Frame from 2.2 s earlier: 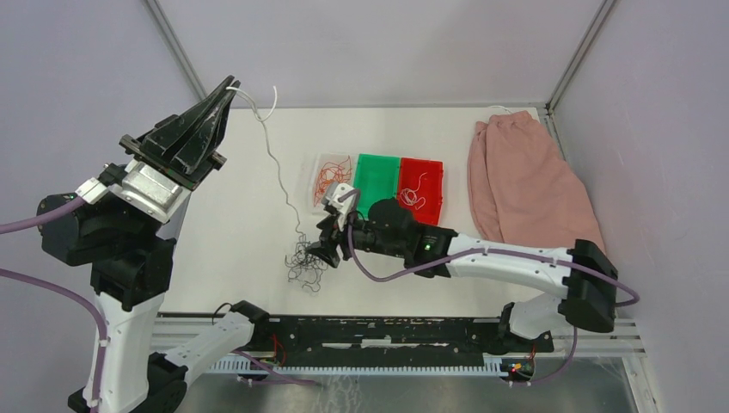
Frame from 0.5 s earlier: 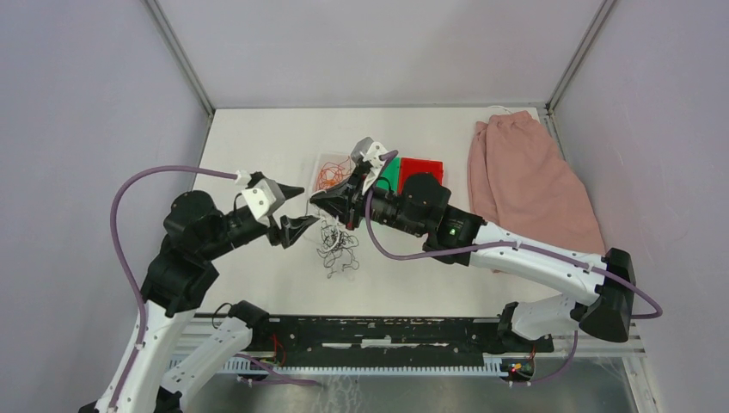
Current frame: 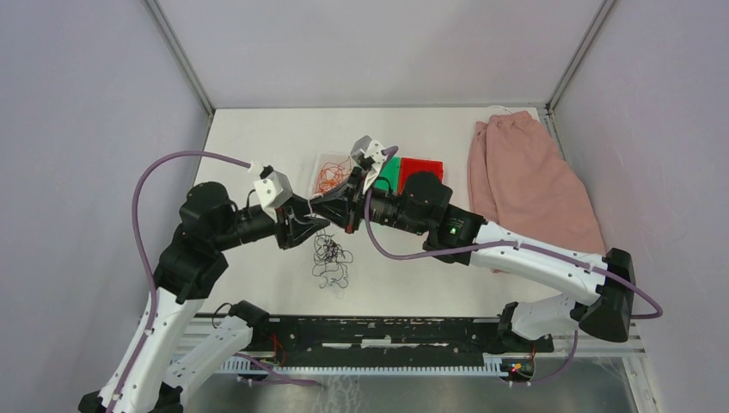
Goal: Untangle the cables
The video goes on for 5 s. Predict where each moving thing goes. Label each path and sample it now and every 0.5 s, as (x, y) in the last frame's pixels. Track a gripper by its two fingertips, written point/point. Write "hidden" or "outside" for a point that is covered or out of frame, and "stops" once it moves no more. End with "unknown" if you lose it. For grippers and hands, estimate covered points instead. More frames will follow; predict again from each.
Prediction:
black cable tangle: (331, 260) (326, 256) (320, 253) (324, 258) (329, 260) (324, 253) (327, 237) (366, 245) (388, 252) (391, 262) (392, 266)
white cable: (321, 227) (320, 223) (319, 219) (319, 218) (317, 219) (313, 211) (301, 199) (274, 158) (273, 170) (298, 176) (304, 200)
white cable: (330, 257) (325, 254) (320, 251) (323, 254) (327, 257) (322, 251) (325, 237) (360, 249) (383, 252) (383, 256) (383, 258)
robot's left gripper: (325, 207)/(331, 220) (327, 220)/(327, 220) (328, 213)/(328, 213) (327, 215)/(327, 215) (324, 214)/(324, 214) (317, 196)/(317, 196) (310, 187)/(310, 187) (271, 137)/(271, 137) (282, 138)/(282, 138) (318, 160)/(318, 160) (327, 176)/(327, 176)
robot's right gripper: (307, 204)/(307, 204) (319, 217)/(329, 199) (329, 245)/(335, 231) (322, 244)/(328, 230) (326, 249)/(326, 249) (332, 244)/(333, 243) (346, 233)/(346, 233) (388, 238)/(388, 238) (392, 249)/(393, 248) (366, 237)/(386, 212) (318, 220)/(332, 190)

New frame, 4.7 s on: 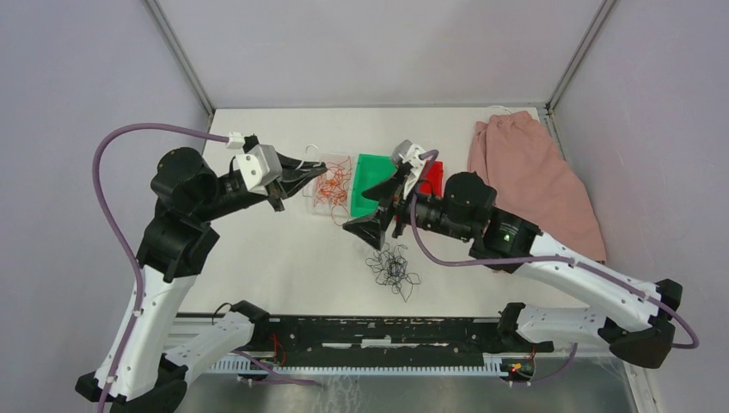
white cable: (308, 179) (301, 214) (305, 192) (326, 190) (380, 183) (412, 184) (415, 186) (417, 187) (418, 187) (418, 187) hidden
robot's left gripper: (326, 167)/(326, 167) (329, 182)/(329, 182) (330, 180)/(330, 180) (302, 147)/(320, 165) (296, 172)/(322, 199) (295, 172)/(321, 201) (296, 170)/(321, 201) (297, 169)/(322, 201) (296, 171)/(320, 202) (296, 193)/(315, 227) (299, 206)/(313, 242)
robot's right gripper: (344, 223)/(362, 194) (305, 223)/(316, 196) (290, 216)/(294, 203) (322, 189)/(322, 189) (410, 172)/(410, 172) (432, 177)/(432, 177) (422, 175)/(442, 172) (414, 178)/(430, 176) (418, 190)/(427, 189) (394, 239)/(410, 234) (395, 260)/(409, 255)

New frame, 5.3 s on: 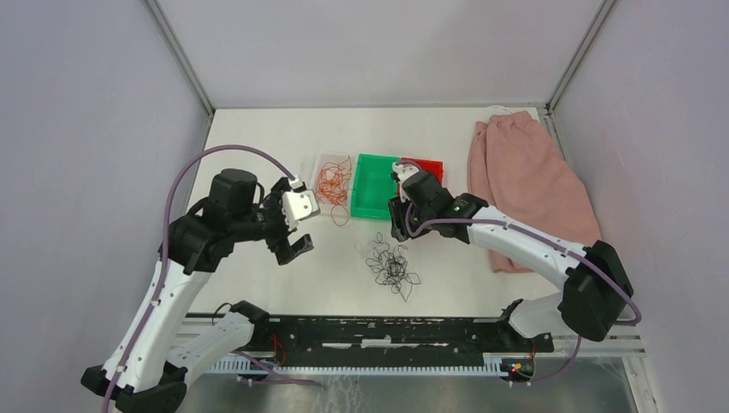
black cable tangle: (392, 266) (392, 266) (373, 268) (350, 273) (342, 261) (338, 255) (336, 251) (325, 242) (329, 264) stops
white cable: (383, 258) (383, 258) (366, 261) (346, 268) (334, 257) (330, 252) (327, 245) (314, 240) (313, 237) (319, 236) (321, 236)
robot's left gripper: (300, 210)/(313, 246) (299, 207)/(313, 243) (302, 204)/(315, 239) (315, 211)/(325, 247) (319, 230)/(324, 261) (324, 237)/(326, 248) (319, 223)/(319, 223) (312, 207)/(312, 207) (315, 202)/(315, 202) (324, 210)/(324, 210) (330, 212)/(330, 212)
robot's right gripper: (392, 235)/(405, 229) (391, 249)/(397, 244) (379, 231)/(379, 231) (349, 231)/(349, 231) (338, 228)/(338, 228) (335, 226)/(335, 226) (336, 227)/(336, 227) (346, 243)/(351, 232) (328, 226)/(335, 209) (311, 226)/(315, 206) (306, 219)/(314, 206)

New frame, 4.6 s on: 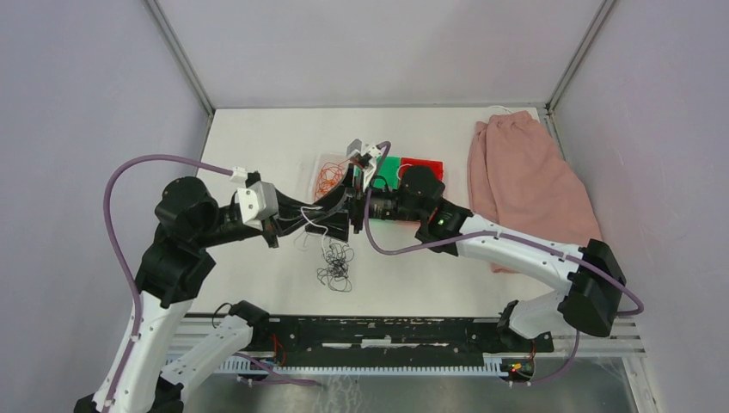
white cable: (321, 236) (321, 236) (316, 240) (300, 230) (287, 192) (291, 163) (301, 189) (305, 211) (303, 214) (298, 218) (298, 218)
robot's left gripper: (327, 210)/(327, 210) (328, 214)/(328, 214) (320, 194)/(320, 194) (304, 147)/(304, 147) (264, 90)/(264, 90) (246, 61)/(246, 61) (309, 123)/(309, 123) (302, 150)/(302, 150) (304, 159)/(304, 159) (307, 170)/(307, 170) (310, 167)/(310, 167)
robot's right gripper: (306, 225)/(311, 206) (310, 224)/(320, 213) (325, 238)/(336, 229) (334, 244)/(345, 235) (340, 249)/(351, 239) (346, 246)/(366, 228) (349, 220)/(364, 189) (352, 194)/(373, 167) (340, 172)/(357, 148) (310, 195)/(302, 163) (301, 234)/(284, 197)

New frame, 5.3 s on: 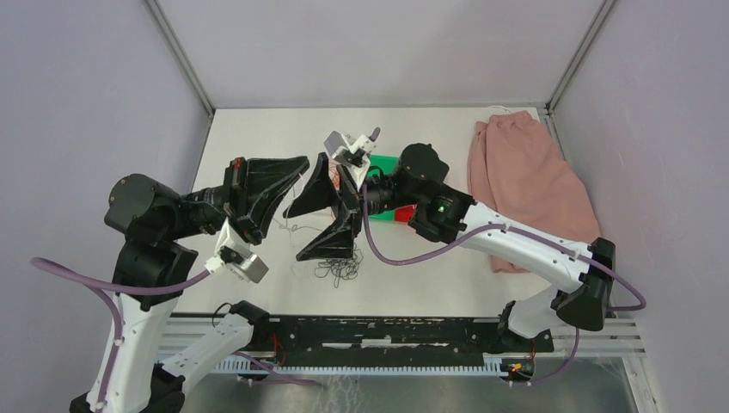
white cable: (298, 220) (318, 203) (344, 186) (408, 173) (418, 175) (418, 185) (418, 191) stops
robot's left gripper: (311, 160)/(311, 160) (311, 154)/(311, 154) (301, 125)/(316, 168) (306, 164)/(312, 207) (300, 174)/(308, 217) stops
robot's right gripper: (296, 252)/(284, 213) (282, 212)/(282, 206) (333, 158)/(333, 158) (392, 123)/(392, 123) (417, 119)/(417, 119) (423, 144)/(423, 144) (421, 175)/(421, 175) (411, 190)/(423, 187) (411, 163)/(423, 161) (409, 173)/(418, 171) (409, 186)/(424, 184)

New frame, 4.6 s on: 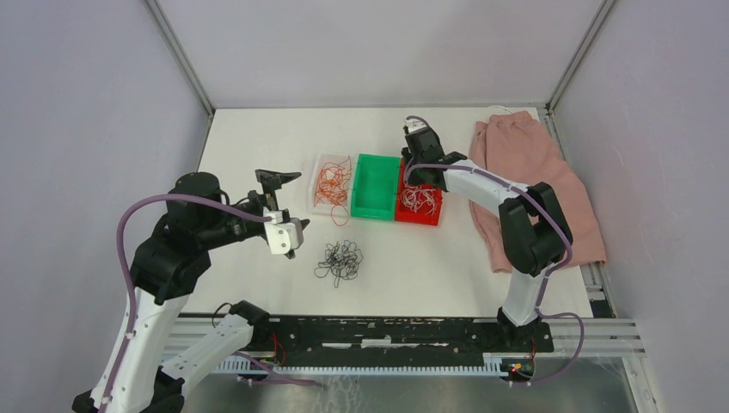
robot's left gripper: (303, 176)/(311, 218) (304, 178)/(312, 220) (308, 182)/(317, 221) (302, 196)/(314, 232) (301, 224)/(310, 254) (303, 227)/(312, 258) (313, 218)/(322, 245) (320, 227)/(324, 245) (322, 228)/(325, 241) (319, 224)/(319, 224) (317, 232)/(322, 249)
robot's right gripper: (411, 177)/(419, 176) (408, 183)/(425, 181) (414, 184)/(434, 182) (360, 228)/(375, 220) (345, 251)/(354, 245) (344, 245)/(344, 245) (334, 224)/(334, 224) (331, 232)/(331, 232) (328, 240)/(328, 240) stops

